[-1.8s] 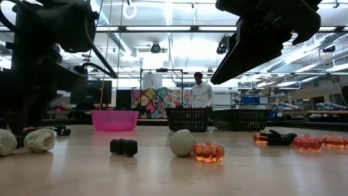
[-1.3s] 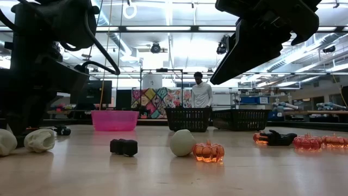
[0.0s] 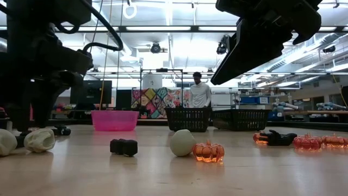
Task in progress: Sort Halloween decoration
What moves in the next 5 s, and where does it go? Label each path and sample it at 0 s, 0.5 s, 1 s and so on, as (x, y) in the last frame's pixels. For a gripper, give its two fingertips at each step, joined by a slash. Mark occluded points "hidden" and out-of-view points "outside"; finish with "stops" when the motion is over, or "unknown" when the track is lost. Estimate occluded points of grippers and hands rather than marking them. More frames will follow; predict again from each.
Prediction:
orange translucent pumpkin: hidden hidden hidden (56, 108) (93, 101) (118, 107) (118, 118) (118, 121) (117, 124) stops
robot's left gripper: (41, 128)/(24, 131) (42, 136)/(25, 140) (39, 138)/(28, 141) (46, 122)/(37, 123) (106, 93)/(104, 95) (122, 113)/(122, 114) (120, 124)/(120, 125) (129, 99)/(129, 99) (91, 83)/(73, 78) (69, 107)/(53, 109) (65, 126)/(50, 130)

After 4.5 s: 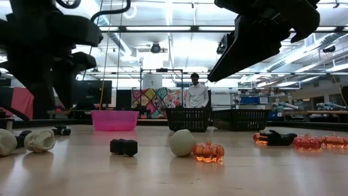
black skeleton hand: (61, 131) (61, 131) (82, 120) (115, 103) (149, 86) (168, 87) (178, 100) (186, 113) (184, 124) hidden hidden
robot's left gripper: (69, 107)/(53, 109) (65, 126)/(50, 130) (58, 134)/(55, 135) (84, 119)/(82, 120) (145, 88)/(145, 88) (177, 95)/(177, 95) (186, 98)/(187, 98) (186, 116)/(187, 116) (186, 115)/(187, 115) (186, 107)/(189, 108) (151, 52)/(145, 47)
robot's right gripper: (213, 79)/(210, 80) (212, 78)/(210, 79) (212, 78)/(209, 79) (217, 64)/(215, 66) (227, 71)/(225, 70) (218, 63)/(219, 63) (219, 63)/(219, 63) (222, 64)/(224, 61) (231, 63)/(235, 59) stops

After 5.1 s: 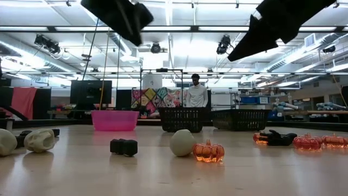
black skeleton hand: (123, 147) (123, 147) (127, 147) (130, 148) (147, 106) (175, 88) hidden hidden hidden hidden hidden
robot's left gripper: (138, 44)/(129, 37) (126, 81)/(114, 73) (133, 135)/(117, 138) (116, 154)/(115, 154) (139, 106)/(139, 106) (171, 90)/(171, 90) (183, 97)/(183, 97) (184, 92)/(186, 93) (136, 82)/(128, 80) (76, 85)/(58, 83) (82, 71)/(52, 63)

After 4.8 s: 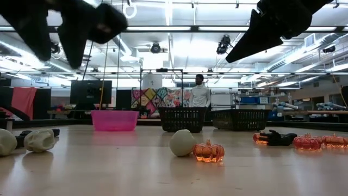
white toy skull: (40, 140) (40, 140) (42, 140) (50, 139) (44, 139) (104, 125) (174, 108) hidden hidden hidden hidden
robot's left gripper: (77, 65)/(50, 58) (84, 108)/(49, 108) (69, 133)/(25, 139) (66, 143)/(27, 152) (61, 144)/(40, 149) (113, 125)/(104, 132) (179, 108)/(176, 113) (218, 85)/(220, 87) (238, 82)/(242, 82) (234, 99)/(238, 100) (234, 99)/(241, 101)
robot's right gripper: (228, 61)/(230, 59) (227, 60)/(229, 59) (227, 60)/(229, 59) (227, 60)/(229, 59) (227, 60)/(229, 59) (229, 61)/(232, 58) (254, 74)/(257, 70) (275, 56)/(281, 55) (272, 53)/(278, 53) stops

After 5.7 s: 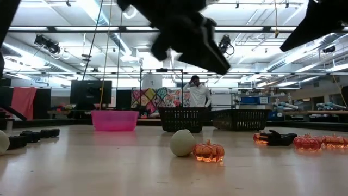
orange translucent pumpkin: (263, 138) (263, 138) (263, 138) (263, 138) (263, 138) (263, 138) hidden (282, 136) stops
robot's left gripper: (228, 68)/(225, 72) (153, 79)/(142, 77) (191, 96)/(188, 94) (218, 32)/(222, 35) (215, 33)/(220, 32) (206, 46)/(211, 46) (200, 53)/(204, 53) (200, 54)/(204, 54) (199, 56)/(203, 57) stops
robot's right gripper: (282, 50)/(284, 50) (252, 44)/(247, 49) (261, 40)/(250, 50) (266, 112)/(261, 113) (253, 135)/(253, 130) (260, 141)/(257, 136) (264, 142)/(260, 139) (263, 134)/(261, 133) (284, 113)/(275, 113) (339, 106)/(302, 105) outside/(318, 130)

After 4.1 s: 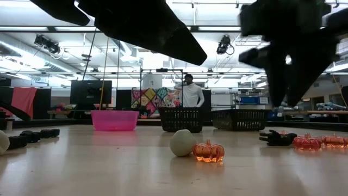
orange translucent pumpkin: (334, 142) (334, 142) (334, 142) (331, 138) (315, 120) (298, 102) (257, 85) (190, 65) (141, 64) (122, 82) (117, 102)
robot's left gripper: (199, 56)/(203, 57) (198, 57)/(202, 58) (199, 57)/(203, 58) (197, 61)/(201, 62) (195, 64)/(198, 67) (174, 84)/(174, 90) (159, 96)/(157, 104) (112, 51)/(109, 55) (100, 39)/(99, 44) (92, 41)/(90, 46) (89, 40)/(88, 45)
robot's right gripper: (295, 106)/(280, 105) outside/(311, 107) outside/(316, 130) outside/(318, 143) (340, 148)/(318, 144) (330, 126)/(309, 124) (259, 84)/(248, 83) (179, 65)/(176, 64) (133, 55)/(135, 55) (109, 85)/(112, 85) (116, 113)/(120, 112)

